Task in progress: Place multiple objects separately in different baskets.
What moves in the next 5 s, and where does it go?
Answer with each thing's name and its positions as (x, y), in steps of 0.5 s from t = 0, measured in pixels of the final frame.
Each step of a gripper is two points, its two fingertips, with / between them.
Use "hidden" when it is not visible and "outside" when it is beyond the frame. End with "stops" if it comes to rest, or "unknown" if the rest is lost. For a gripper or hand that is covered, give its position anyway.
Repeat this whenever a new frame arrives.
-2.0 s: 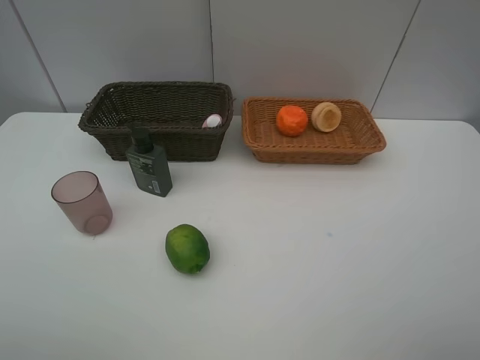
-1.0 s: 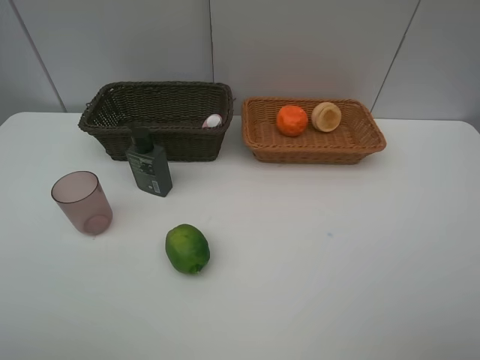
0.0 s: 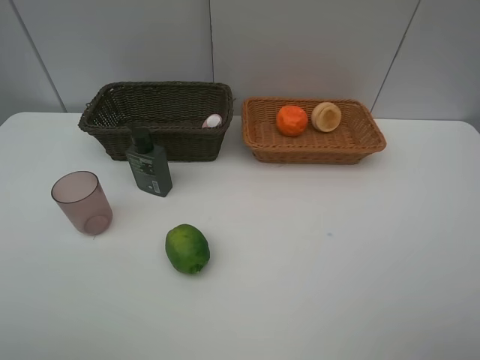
black robot gripper: outside outside outside outside outside outside outside outside outside (44, 169)/(2, 150) (76, 186)/(35, 168)

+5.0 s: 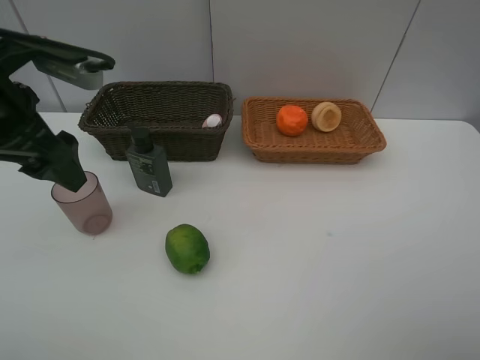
translucent pink cup: (83, 202) (83, 202) (83, 202) (83, 202) (83, 202) (83, 202) (81, 204) (80, 207) (69, 200) (57, 173) (68, 109)
black robot gripper: (79, 187)/(39, 169) (97, 199)/(59, 180) (110, 213)/(73, 192) (116, 227)/(80, 204) (117, 232)/(82, 209) (117, 235)/(81, 213) (111, 235)/(80, 214) (103, 232)/(78, 215) (90, 222)/(67, 206) (82, 195)/(55, 180) (98, 129)/(65, 116)

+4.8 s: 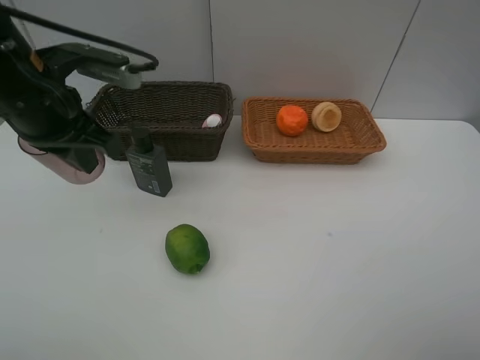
translucent pink cup: (61, 151) (82, 28) (113, 71) (127, 98) (130, 111) (132, 120) (133, 125) stops
black robot gripper: (91, 172)/(59, 157) (113, 45)/(79, 35) (137, 82)/(108, 76) (148, 104)/(118, 100) (158, 106)/(115, 103) (160, 96)/(112, 92) (157, 81)/(109, 76) (152, 92)/(99, 83) (131, 117)/(89, 103) (120, 135)/(108, 111) (134, 155)/(131, 127)

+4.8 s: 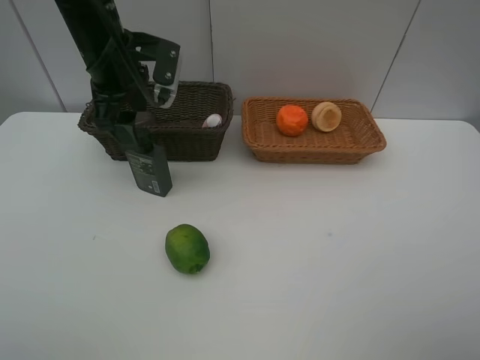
dark rectangular bottle: (149, 164) (149, 164) (149, 164) (149, 164) (149, 164) (149, 164) (149, 164) (144, 167) (144, 168) (146, 166) (147, 152)
black robot gripper: (132, 152)/(127, 124) (139, 160)/(138, 132) (142, 167)/(144, 139) (142, 173)/(146, 144) (142, 178)/(147, 150) (142, 183)/(148, 154) (144, 180)/(147, 158) (141, 177)/(144, 162) (141, 177)/(145, 163) (145, 175)/(147, 161) (151, 160)/(145, 148)

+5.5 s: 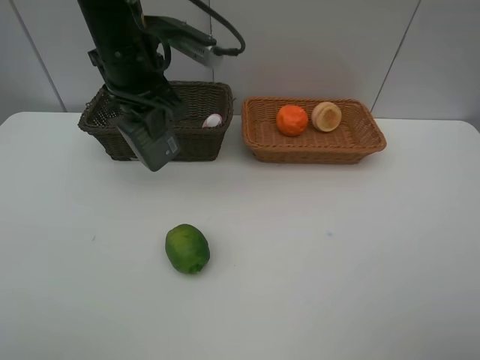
dark rectangular bottle: (145, 133) (176, 92) (157, 62) (163, 82) (168, 97) (168, 111) (167, 119) stops
black robot gripper: (156, 138)/(139, 129) (186, 95)/(165, 91) (167, 64)/(146, 61) (173, 84)/(153, 81) (178, 99)/(157, 96) (189, 100)/(149, 92) (189, 101)/(149, 92) (192, 92)/(154, 78) (202, 85)/(169, 69) (219, 95)/(191, 75) (241, 123)/(219, 94)

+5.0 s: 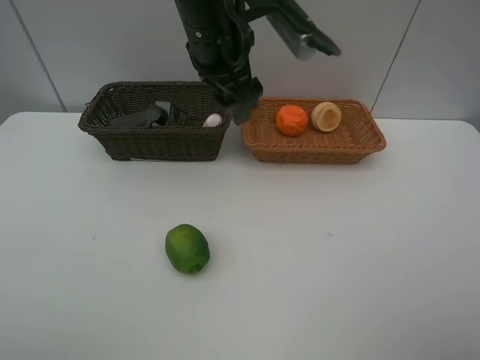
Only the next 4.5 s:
black robot gripper: (241, 123)/(219, 94) (228, 165)/(219, 130) (199, 197)/(215, 162) (162, 225)/(213, 193) (153, 241)/(214, 210) (161, 246)/(216, 217) (164, 253)/(215, 226) (167, 260)/(215, 234) (171, 267)/(215, 242) (171, 271)/(209, 248)

